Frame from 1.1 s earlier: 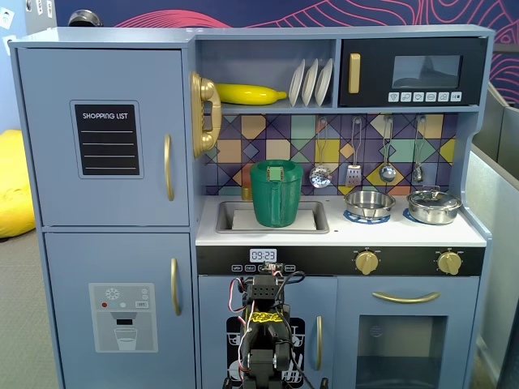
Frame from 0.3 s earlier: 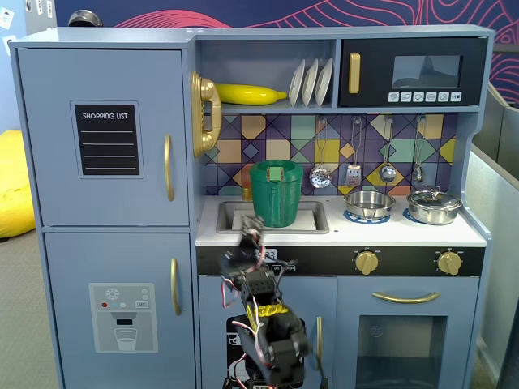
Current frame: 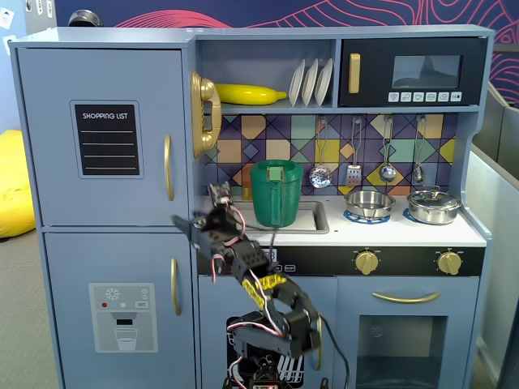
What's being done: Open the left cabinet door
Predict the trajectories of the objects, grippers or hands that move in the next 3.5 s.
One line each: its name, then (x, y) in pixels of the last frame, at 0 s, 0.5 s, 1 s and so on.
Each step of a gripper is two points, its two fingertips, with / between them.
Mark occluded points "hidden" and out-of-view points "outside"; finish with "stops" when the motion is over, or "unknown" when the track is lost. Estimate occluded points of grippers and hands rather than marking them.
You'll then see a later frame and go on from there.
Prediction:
blue cabinet door with shopping list: (108, 138) (108, 138) (104, 143) (102, 144) (100, 146) (83, 152) (66, 156) (66, 156)
black robot gripper: (172, 216)/(195, 213) (157, 183)/(181, 176) (119, 188)/(140, 176) (139, 191)/(153, 181) (158, 195)/(165, 187) (133, 209)/(141, 196) (160, 230)/(167, 222) (261, 289)/(263, 276)

